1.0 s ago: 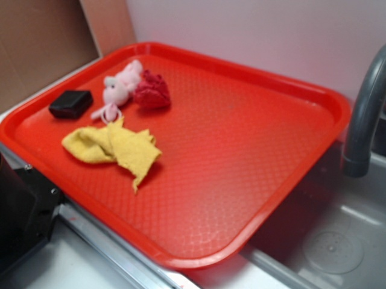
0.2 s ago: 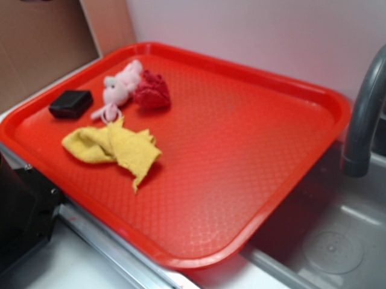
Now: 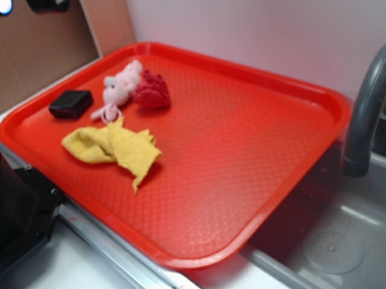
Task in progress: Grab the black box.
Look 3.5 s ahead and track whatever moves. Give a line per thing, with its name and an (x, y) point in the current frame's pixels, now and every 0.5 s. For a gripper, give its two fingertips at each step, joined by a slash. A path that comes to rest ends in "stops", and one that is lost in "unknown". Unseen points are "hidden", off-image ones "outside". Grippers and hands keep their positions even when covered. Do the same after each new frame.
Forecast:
black box: (71, 104) (71, 104) (71, 104) (72, 104) (72, 104) (72, 98) (61, 82) (64, 36)
pink plush bunny: (119, 90) (119, 90) (120, 89) (122, 89) (124, 88) (127, 85) stops
robot gripper: (1, 14)/(45, 10) (12, 47)/(57, 44) (27, 70)/(72, 71) (38, 87)/(82, 90) (49, 104)/(92, 110) (51, 98)/(93, 104) (39, 82)/(84, 84) (40, 36)/(91, 37)

